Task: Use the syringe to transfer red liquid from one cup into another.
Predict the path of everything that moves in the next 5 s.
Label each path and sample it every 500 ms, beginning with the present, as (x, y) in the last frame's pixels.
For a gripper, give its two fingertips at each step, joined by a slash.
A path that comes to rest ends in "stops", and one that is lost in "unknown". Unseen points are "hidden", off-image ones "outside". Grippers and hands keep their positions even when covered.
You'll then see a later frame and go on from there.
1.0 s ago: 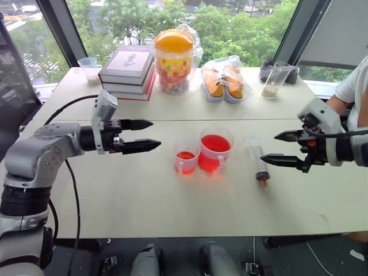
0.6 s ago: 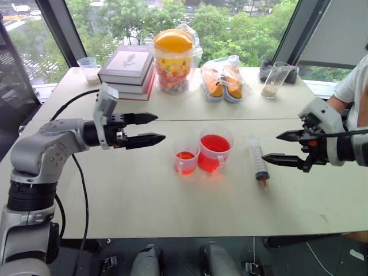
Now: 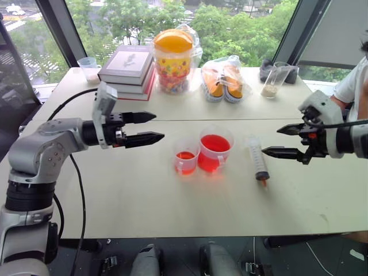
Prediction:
clear syringe with orange tip: (258, 159) (258, 159) (258, 159) (259, 160) (252, 146) (237, 133) (222, 120) (220, 123) (215, 126) (219, 126) (220, 124)
left gripper: (156, 116)/(165, 136) (167, 118)/(174, 139) (167, 122)/(175, 143) (165, 120)/(174, 141) (175, 112)/(183, 133) (191, 102)/(197, 123) (206, 91)/(210, 113) (220, 100)/(223, 122) (226, 105)/(228, 108) (228, 102)/(230, 105) (229, 99)/(231, 102)
right gripper: (276, 131)/(261, 151) (257, 128)/(254, 132) (250, 145)/(245, 154) (252, 149)/(247, 157) (247, 137)/(241, 144) (236, 127)/(226, 133) (225, 116)/(211, 122) (223, 119)/(209, 127) (218, 122)/(204, 129) (222, 123)/(208, 129) (223, 124)/(209, 131)

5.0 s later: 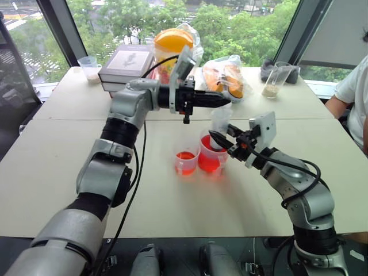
clear syringe with orange tip: (220, 124) (220, 122) (220, 119) (214, 117) (198, 121) (193, 122) (192, 124) (188, 125) (188, 121) (191, 110) (202, 81)
left gripper: (229, 99)/(231, 102) (229, 96)/(231, 99) (214, 92)/(216, 104) (188, 91)/(192, 109) (173, 86)/(179, 102) (179, 81)/(184, 95) (198, 85)/(200, 94) (194, 90)/(196, 95) (187, 93)/(189, 99) (170, 96)/(175, 108) (159, 99)/(166, 117)
right gripper: (223, 124)/(209, 131) (222, 124)/(208, 131) (222, 121)/(208, 128) (216, 119)/(202, 127) (200, 122)/(187, 130) (195, 123)/(182, 132) (194, 125)/(181, 133) (189, 124)/(177, 133) (190, 118)/(177, 126) (193, 109)/(180, 117) (204, 79)/(190, 86)

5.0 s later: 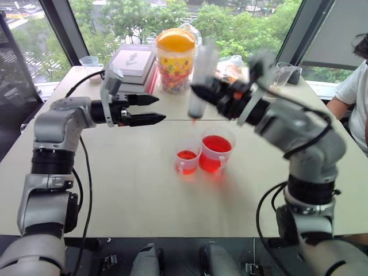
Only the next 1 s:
clear syringe with orange tip: (202, 81) (267, 103) (262, 154)
left gripper: (159, 99)/(166, 117) (173, 108)/(178, 126) (170, 113)/(177, 133)
right gripper: (204, 79)/(190, 86) (263, 100)/(256, 105) (256, 147)/(250, 153)

